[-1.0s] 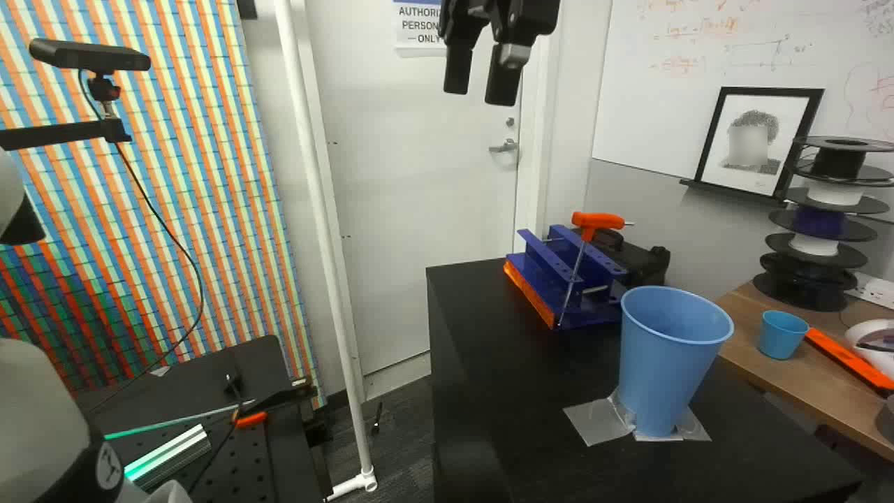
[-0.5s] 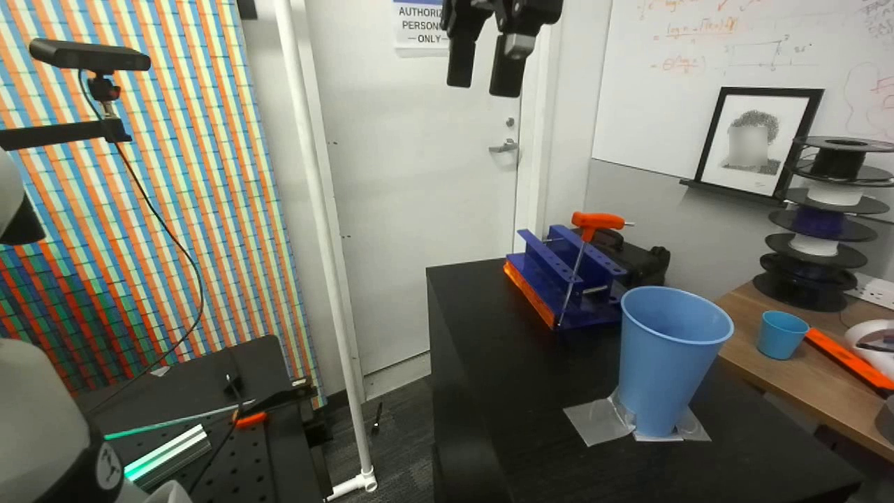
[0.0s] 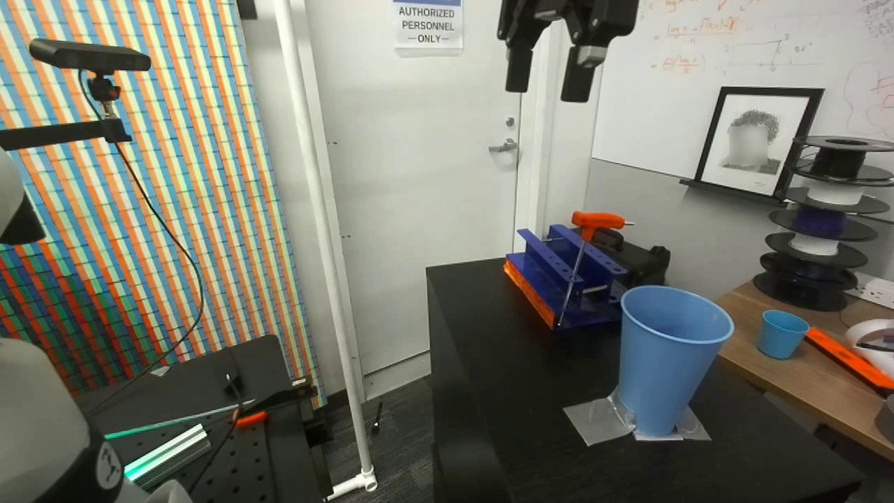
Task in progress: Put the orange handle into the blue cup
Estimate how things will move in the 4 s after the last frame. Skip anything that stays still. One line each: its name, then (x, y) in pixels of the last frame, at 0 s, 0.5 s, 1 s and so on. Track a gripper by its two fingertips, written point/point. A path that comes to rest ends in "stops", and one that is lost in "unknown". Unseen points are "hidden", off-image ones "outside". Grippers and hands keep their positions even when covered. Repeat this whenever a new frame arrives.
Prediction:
orange T-handle hex key: (585, 246) (585, 246) (585, 246) (583, 246) (581, 243) (592, 204) (644, 164) (701, 166) (659, 267)
gripper: (572, 104)/(517, 97) (626, 161)/(569, 147) (638, 204)/(587, 186) (617, 231)/(577, 213) (594, 235)/(580, 229) (609, 201)/(598, 198) (659, 121)/(644, 120) (744, 139)/(723, 138) (680, 258)/(665, 252)

